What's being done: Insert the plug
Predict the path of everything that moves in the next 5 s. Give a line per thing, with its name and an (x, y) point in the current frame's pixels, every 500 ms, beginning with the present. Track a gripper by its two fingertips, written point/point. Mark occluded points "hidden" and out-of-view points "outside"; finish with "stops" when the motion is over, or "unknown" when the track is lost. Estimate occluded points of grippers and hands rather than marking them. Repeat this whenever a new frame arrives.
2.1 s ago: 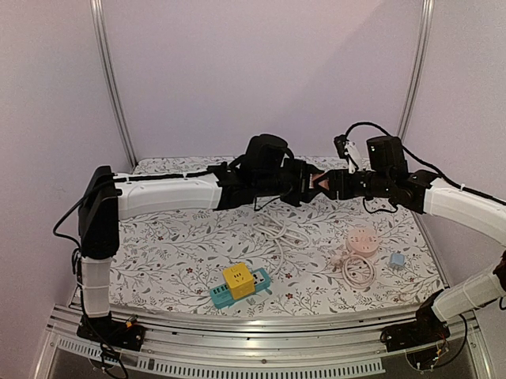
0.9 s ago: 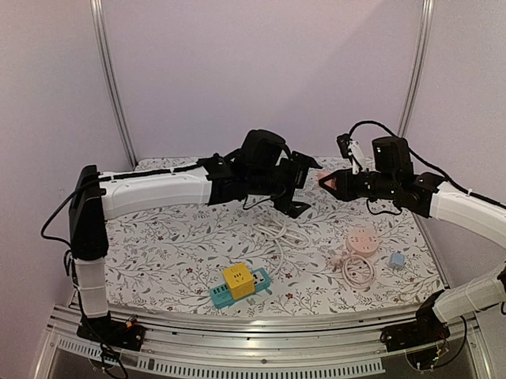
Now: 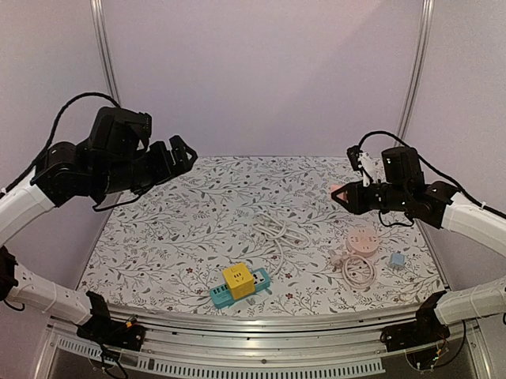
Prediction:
small pink plug: (338, 193) (340, 196) (335, 209) (336, 216) (338, 221) (341, 225) (341, 225) (342, 225) (342, 228) (335, 233) (318, 248)
bundled white cord: (280, 234) (280, 234) (280, 234) (280, 234) (280, 234) (280, 234) (280, 234) (282, 235) (291, 248) (299, 257) (302, 260)
robot's left gripper: (163, 172)/(195, 155) (134, 162)/(169, 161) (179, 181)/(200, 210) (206, 227)/(212, 261) (235, 247)/(242, 280) (238, 253)/(248, 285) (234, 259)/(243, 286) (236, 266)/(239, 287) (244, 263)/(239, 284) (252, 272)/(242, 297) (253, 238)/(251, 278)
robot's right gripper: (333, 195)/(339, 194) (334, 199)/(341, 197) (330, 213)/(335, 210) (331, 220)/(335, 216) (334, 225)/(338, 221) (336, 229)/(341, 225) (336, 229)/(341, 225) (338, 229)/(342, 225) (340, 233)/(343, 228) (334, 236)/(336, 231) (318, 254)/(320, 249)

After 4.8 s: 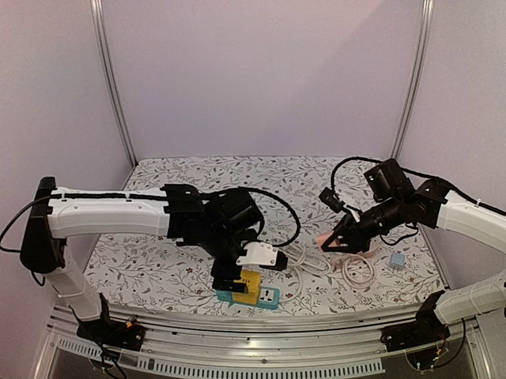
small pink plug: (327, 242) (301, 261) (280, 277) (273, 286) hidden hidden hidden hidden (270, 292) (267, 291) (266, 292)
robot's left gripper: (254, 256)/(246, 293) (230, 211)/(242, 251) (179, 197)/(202, 229) (168, 197)/(192, 227) (168, 198)/(192, 227) (168, 199)/(192, 227) (166, 199)/(191, 227) (165, 198)/(189, 227) (162, 199)/(186, 227) (162, 199)/(186, 227) (167, 197)/(190, 226)
robot's right gripper: (323, 248)/(325, 243) (301, 261)/(303, 254) (280, 284)/(282, 278) (271, 299)/(274, 291) (272, 297)/(276, 289) (268, 295)/(271, 287) (269, 300)/(272, 292) (270, 300)/(272, 291) (260, 300)/(266, 283) (252, 294)/(259, 276) (257, 288)/(265, 268)

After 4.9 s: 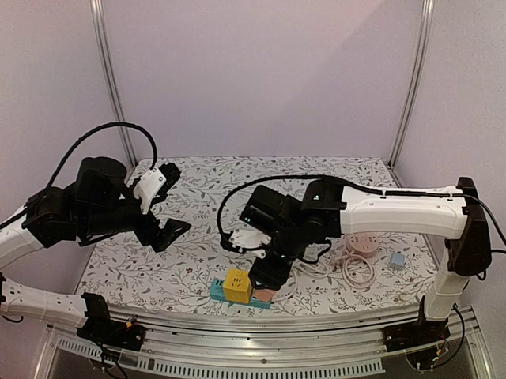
small pink plug: (266, 292) (266, 291) (265, 291) (264, 291) (265, 291) (265, 291) (263, 291) (259, 289) (255, 288) (253, 289) (249, 288)
teal power strip: (241, 293) (241, 293) (241, 293) (241, 293) (241, 293) (241, 293) (240, 293) (238, 292) (236, 291) (234, 291) (231, 291)
yellow cube adapter: (238, 286) (238, 286) (238, 286) (238, 286) (238, 286) (238, 286) (237, 285) (234, 284) (232, 283) (231, 283) (228, 282)
robot's left gripper: (167, 197)/(189, 226) (189, 202)/(207, 230) (193, 202)/(210, 229) (191, 201)/(208, 227) (191, 201)/(208, 227) (193, 203)/(210, 228) (193, 202)/(210, 228) (191, 202)/(208, 227) (184, 206)/(201, 231) stops
robot's right gripper: (255, 287)/(263, 267) (282, 286)/(287, 268) (270, 286)/(274, 267) (266, 292)/(270, 273) (267, 297)/(270, 282) (267, 299)/(269, 288) (265, 296)/(267, 288) (261, 293)/(262, 285) (256, 294)/(258, 286) (254, 295)/(255, 286) (251, 294)/(253, 286)

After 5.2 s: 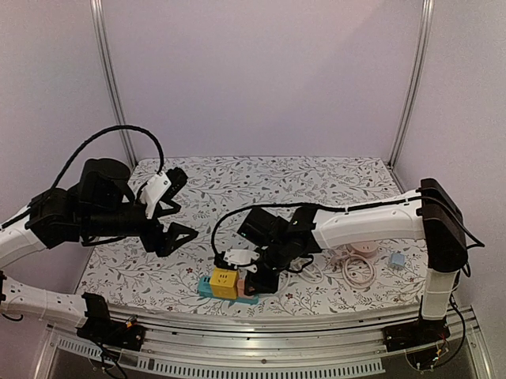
small pink plug: (246, 287) (240, 287) (233, 286) stops
teal power strip: (229, 290) (223, 289) (217, 287) stops
yellow cube adapter: (225, 282) (218, 280) (212, 279) stops
robot's left gripper: (181, 209)/(197, 234) (179, 208)/(195, 233) (177, 208)/(193, 233) (176, 203)/(193, 229) (168, 200)/(196, 221) (160, 208)/(195, 210) (187, 206)/(218, 208) (217, 199)/(248, 204) (231, 196)/(259, 202) stops
robot's right gripper: (248, 294)/(250, 286) (241, 295)/(243, 287) (238, 293)/(241, 282) (241, 287)/(248, 264) (257, 244)/(277, 218) (299, 194)/(327, 189) (354, 199)/(381, 208) (380, 234)/(409, 244) (391, 247)/(414, 262) (386, 253)/(405, 266) (387, 258)/(401, 268)

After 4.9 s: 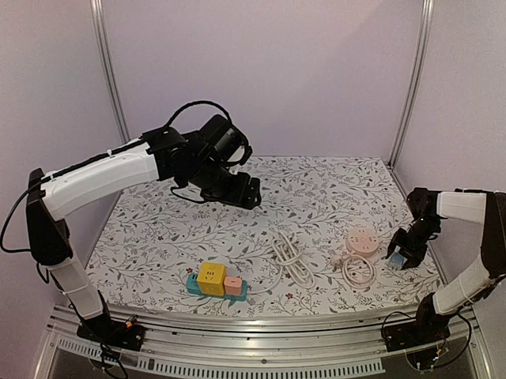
small blue plug: (397, 261) (397, 261) (396, 262) (392, 229) (363, 195) (342, 170) (327, 179) (316, 191) (312, 195) stops
robot's left gripper: (232, 197)/(260, 203) (230, 203)/(258, 208) (228, 202)/(255, 208) (229, 199)/(255, 204) (241, 177)/(266, 177) (256, 173)/(278, 169) (280, 174)/(302, 168) (298, 183)/(319, 178) (304, 189)/(321, 185) (306, 190)/(317, 188) (306, 193)/(315, 191)
robot's right gripper: (387, 257)/(402, 267) (387, 262)/(401, 271) (388, 263)/(399, 270) (384, 228)/(395, 234) (359, 195)/(369, 199) (336, 181)/(344, 176) (323, 193)/(329, 183) (312, 203)/(317, 192) (309, 207)/(314, 196) stops

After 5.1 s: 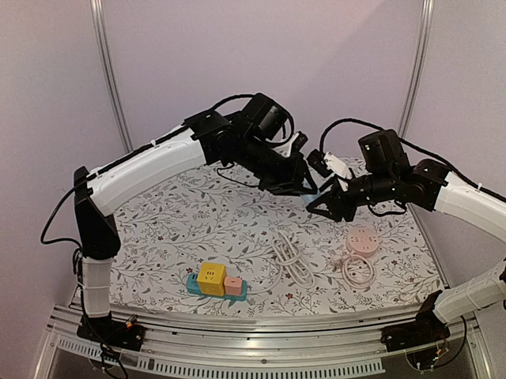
small blue plug: (311, 199) (309, 203) (306, 206) (302, 206) (286, 204) (270, 199) (267, 202) (266, 203) stops
round pink socket: (362, 242) (362, 242) (362, 242) (362, 242) (362, 242) (362, 242) (362, 242) (361, 241) (351, 240) (329, 241) (311, 242)
coiled pink cord: (357, 271) (357, 271) (357, 271) (357, 271) (357, 271) (357, 271) (357, 271) (356, 270) (351, 270) (337, 271) (327, 272)
robot's left gripper: (306, 194)/(316, 192) (305, 200)/(316, 198) (304, 204)/(313, 202) (304, 204)/(313, 201) (283, 198)/(292, 196) (266, 197)/(275, 195) (263, 198)/(272, 195) (261, 200)/(271, 197) stops
robot's right gripper: (307, 208)/(313, 197) (306, 215)/(312, 203) (305, 217)/(310, 204) (305, 217)/(311, 203) (305, 218)/(325, 196) (334, 215)/(363, 210) (363, 223)/(390, 231) (359, 239)/(380, 247) (355, 245)/(368, 252) (328, 249)/(340, 254) (313, 249)/(326, 254)

